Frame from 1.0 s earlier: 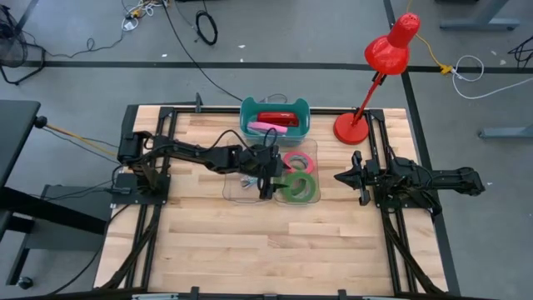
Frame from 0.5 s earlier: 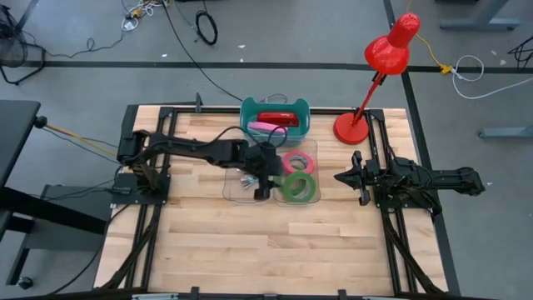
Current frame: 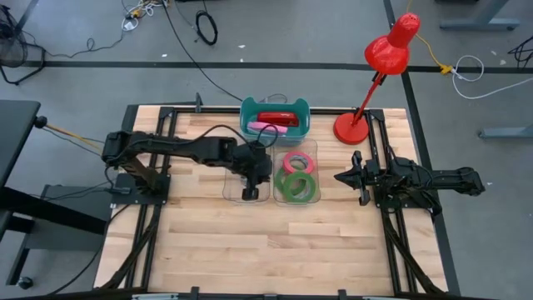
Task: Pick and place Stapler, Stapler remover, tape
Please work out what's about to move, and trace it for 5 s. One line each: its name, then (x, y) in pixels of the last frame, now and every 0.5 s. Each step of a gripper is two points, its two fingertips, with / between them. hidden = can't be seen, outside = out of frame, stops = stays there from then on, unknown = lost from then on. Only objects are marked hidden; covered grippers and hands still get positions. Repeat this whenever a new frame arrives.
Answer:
robot's left gripper: (269, 180)/(269, 182) (259, 182)/(259, 182) (239, 193)/(239, 193) (226, 195)/(225, 195) (218, 199)/(218, 199) (214, 196)/(214, 196) (213, 187)/(212, 187) (209, 178)/(209, 178) stops

